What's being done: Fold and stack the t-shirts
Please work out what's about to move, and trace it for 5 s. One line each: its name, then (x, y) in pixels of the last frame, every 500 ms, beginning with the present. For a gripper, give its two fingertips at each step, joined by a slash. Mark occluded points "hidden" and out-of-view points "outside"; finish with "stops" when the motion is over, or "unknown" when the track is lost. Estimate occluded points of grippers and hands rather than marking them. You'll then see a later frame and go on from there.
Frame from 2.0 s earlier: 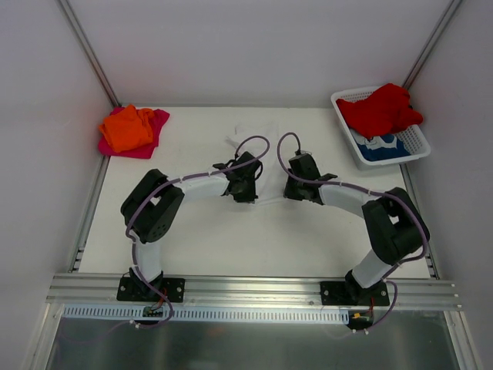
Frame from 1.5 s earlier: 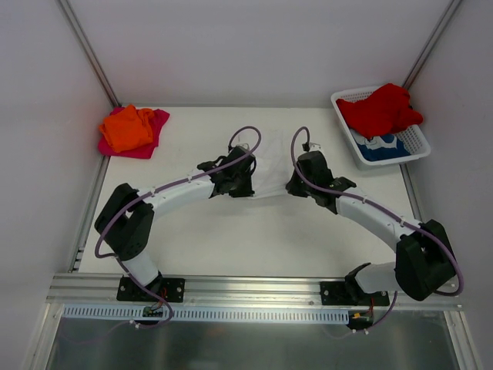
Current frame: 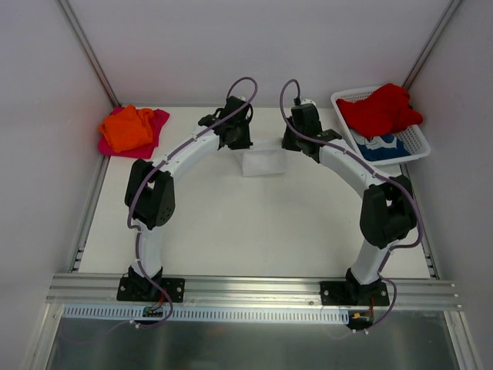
white t-shirt: (260, 153) (260, 151) (259, 147) (259, 145) (259, 143) (260, 145) (260, 145) (260, 145) (255, 154) (250, 180) (252, 208)
robot's left gripper: (246, 146)/(247, 146) (243, 144)/(244, 143) (244, 136)/(245, 136) (241, 132)/(243, 132) (212, 135)/(234, 131) (218, 137)/(242, 134) (222, 135)/(246, 133) (220, 143)/(244, 141) (214, 145)/(239, 143) (204, 138)/(230, 135) (198, 147)/(224, 143)
robot's right gripper: (285, 143)/(285, 143) (282, 140)/(282, 140) (283, 136)/(283, 136) (280, 133)/(280, 133) (288, 134)/(296, 136) (292, 129)/(301, 130) (280, 134)/(289, 135) (267, 143)/(275, 143) (256, 153)/(264, 155) (253, 180)/(262, 182) (255, 214)/(264, 214)

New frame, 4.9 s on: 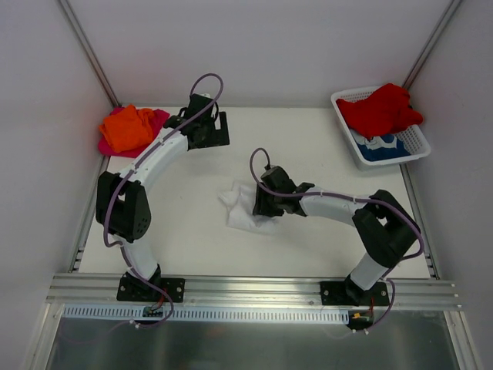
robot's left gripper: (199, 145)/(225, 142) (196, 156)/(222, 153) (194, 170)/(220, 167) (194, 171)/(220, 167) (194, 172)/(220, 169) (194, 173)/(220, 169) (194, 173)/(220, 170) (194, 175)/(219, 172) (198, 179)/(224, 176) (204, 181)/(229, 179) (222, 179)/(240, 178)
robot's right gripper: (254, 212)/(264, 212) (258, 203)/(268, 203) (263, 193)/(274, 192) (279, 200)/(290, 200) (278, 203)/(286, 203) (280, 203)/(280, 203) (276, 193)/(276, 193) (267, 181)/(267, 181) (265, 193)/(265, 193) (268, 184)/(275, 183) (280, 175)/(288, 175)

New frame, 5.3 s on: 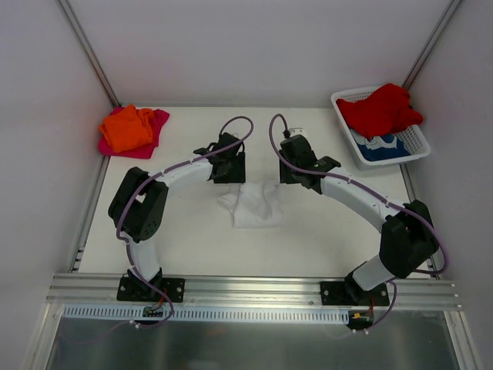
white t-shirt: (253, 203) (253, 203) (253, 203) (253, 203) (253, 203) (252, 203) (248, 203) (244, 205) stops
robot's left gripper: (228, 181)/(242, 181) (233, 179)/(249, 179) (235, 173)/(252, 172) (237, 182)/(252, 182) (242, 185)/(246, 185) (243, 185)/(244, 185) (234, 179)/(234, 179) (223, 191)/(224, 191) (217, 199)/(218, 199) (212, 198)/(225, 196) (210, 206)/(224, 204)
robot's right gripper: (283, 176)/(290, 175) (285, 176)/(292, 176) (285, 176)/(291, 176) (286, 177)/(292, 177) (286, 177)/(292, 177) (286, 179)/(292, 178) (285, 178)/(289, 178) (284, 178)/(289, 178) (282, 179)/(287, 178) (280, 180)/(284, 180) (276, 181)/(281, 180)

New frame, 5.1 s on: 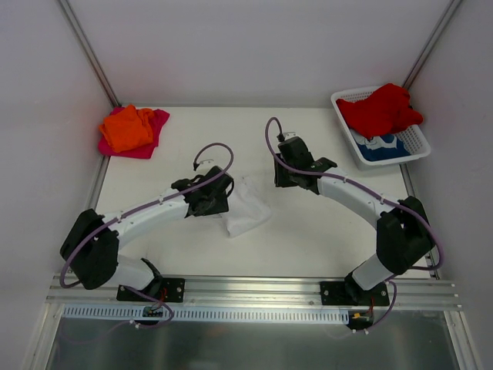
robot's left gripper: (207, 209)/(222, 206) (205, 216)/(219, 211) (208, 224)/(223, 216) (206, 222)/(222, 211) (206, 221)/(220, 210) (212, 221)/(227, 209) (218, 217)/(232, 207) (214, 218)/(228, 207) (218, 220)/(232, 209) (227, 215)/(235, 208) (231, 214)/(232, 214)

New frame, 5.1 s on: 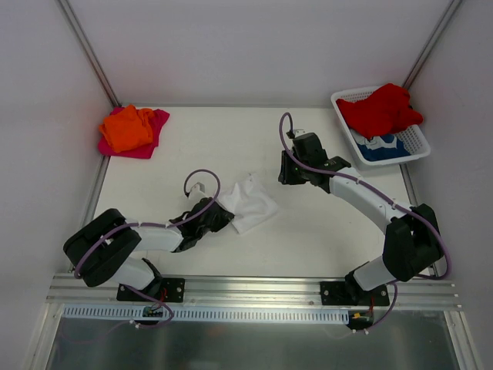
white t-shirt: (249, 203) (244, 195) (228, 175) (211, 155) (184, 141) (163, 132) (152, 124) (141, 123) (130, 122) stops
robot's left gripper: (231, 214)/(232, 214) (229, 196)/(230, 195) (213, 168)/(213, 168) (196, 147)/(197, 146) (176, 125)/(177, 125) (161, 107)/(162, 107) (145, 112)/(146, 111) (120, 109)/(121, 109) (103, 114)/(104, 114) (102, 128)/(109, 125) (95, 133)/(118, 123)

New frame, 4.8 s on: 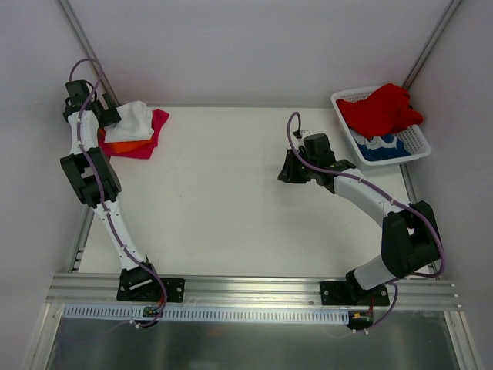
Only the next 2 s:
robot's left gripper: (94, 131)/(117, 121) (95, 128)/(119, 119) (95, 103)/(123, 95) (160, 121)/(186, 116) (192, 147)/(218, 142)

